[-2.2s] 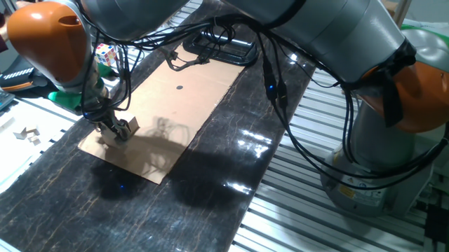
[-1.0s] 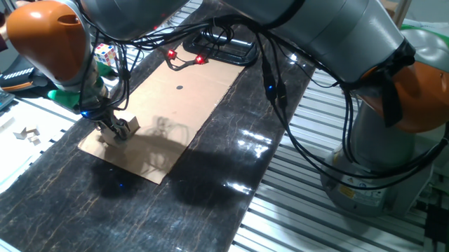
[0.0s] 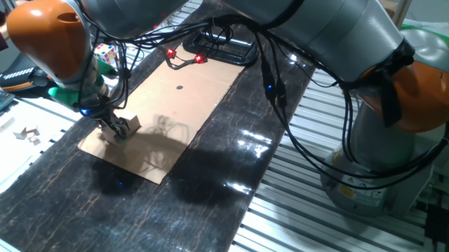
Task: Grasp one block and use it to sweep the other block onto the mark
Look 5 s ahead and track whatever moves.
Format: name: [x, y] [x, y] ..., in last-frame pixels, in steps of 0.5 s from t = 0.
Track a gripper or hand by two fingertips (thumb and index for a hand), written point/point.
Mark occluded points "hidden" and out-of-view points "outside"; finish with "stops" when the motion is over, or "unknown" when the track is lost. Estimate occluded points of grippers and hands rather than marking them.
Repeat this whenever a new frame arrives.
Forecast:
wooden block: [115, 133] [115, 132] [115, 132] [115, 132] [116, 132] [117, 131] [118, 130] [119, 129] [120, 128] stops
wooden block: [128, 122] [129, 122] [130, 122] [130, 122] [131, 121] [132, 120] [133, 120] [134, 119] stops
gripper: [109, 128]/[122, 135] [109, 127]/[122, 134] [109, 126]/[122, 134] [109, 126]/[122, 134] [110, 126]/[123, 134] [111, 125]/[124, 133] [112, 123]/[124, 131] [113, 122]/[125, 130] stops

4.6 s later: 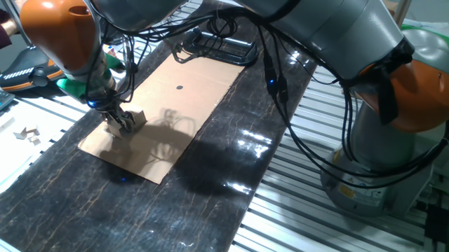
wooden block: [121, 127] [121, 126] [123, 124] [125, 123] [126, 122] [128, 121] [129, 120] [130, 119] [132, 118] stops
wooden block: [135, 117] [136, 116] [138, 115] [139, 114] [140, 113] [142, 112] [143, 111] [144, 110] [146, 109] stops
gripper: [114, 122]/[127, 129] [116, 121]/[128, 128] [118, 120]/[130, 127] [119, 119]/[132, 126] [120, 118]/[133, 126] [122, 117]/[134, 125] [123, 116]/[135, 124] [125, 114]/[137, 122] [127, 113]/[139, 121] stops

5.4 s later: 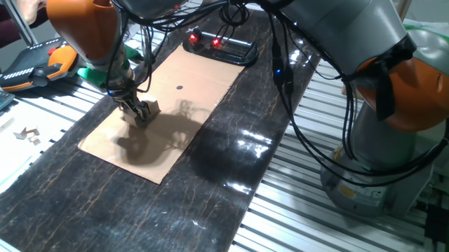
human hand: [44, 6]/[46, 1] [44, 6]/[47, 1] [44, 6]/[48, 1] [43, 6]/[47, 2] [41, 8]/[45, 4] [38, 10]/[43, 6] stops

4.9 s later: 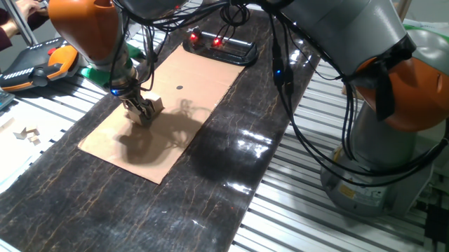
wooden block: [140, 114] [140, 114] [140, 113] [142, 111] [144, 110] [146, 108] [148, 107] [149, 106] [151, 105] stops
wooden block: [152, 104] [153, 103] [154, 102] [155, 101] [156, 99] [158, 98] [160, 97] [161, 96] [162, 95] stops
human hand: [36, 11]/[40, 8] [36, 11]/[40, 8] [36, 11]/[40, 8] [37, 11]/[41, 7] [38, 10]/[42, 6] [39, 9]/[44, 5] [40, 8]/[45, 4] [41, 7]/[46, 3] stops
gripper: [135, 109]/[147, 117] [135, 109]/[147, 117] [136, 109]/[148, 116] [138, 107]/[150, 115] [140, 106]/[152, 114] [142, 105]/[154, 112] [143, 104]/[155, 111] [145, 102]/[157, 109] [146, 101]/[158, 108] stops

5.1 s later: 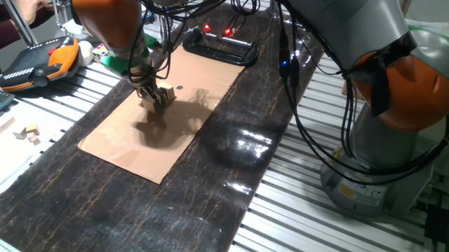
wooden block: [153, 103] [154, 102] [154, 102] [154, 102] [155, 101] [155, 101] [155, 101] [156, 100] [156, 100] [158, 98] [161, 96]
wooden block: [165, 93] [166, 92] [166, 92] [166, 92] [166, 92] [167, 91] [167, 91] [168, 91] [168, 90] [170, 88] [172, 87]
human hand: [44, 6]/[48, 2] [44, 6]/[48, 1] [44, 6]/[48, 1] [42, 7]/[46, 3] [40, 8]/[44, 4] [37, 10]/[42, 7] [36, 11]/[40, 8] [36, 11]/[40, 8] stops
gripper: [148, 99]/[160, 106] [149, 98]/[161, 105] [150, 98]/[162, 105] [150, 98]/[162, 106] [150, 99]/[162, 105] [150, 99]/[162, 105] [150, 98]/[163, 105] [151, 97]/[163, 104] [152, 97]/[164, 104] [154, 95]/[166, 102] [156, 94]/[168, 101]

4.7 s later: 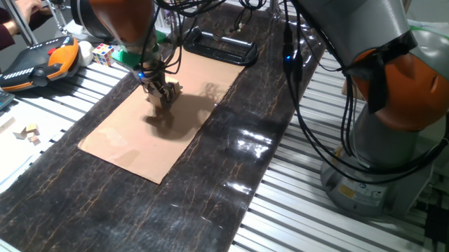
wooden block: [159, 97] [161, 96] [163, 95] [164, 95] [165, 94] [166, 93] [168, 93] [169, 92] [169, 92] [168, 92] [166, 94]
wooden block: [170, 87] [173, 86] [173, 86] [174, 86] [176, 85] [177, 84] stops
gripper: [155, 95]/[167, 102] [157, 94]/[169, 101] [158, 94]/[170, 101] [159, 93]/[171, 100] [160, 92]/[172, 99] [162, 91]/[174, 97] [163, 90]/[175, 96] [163, 90]/[176, 96] [164, 90]/[176, 96] [163, 90]/[176, 96] [160, 91]/[173, 98]

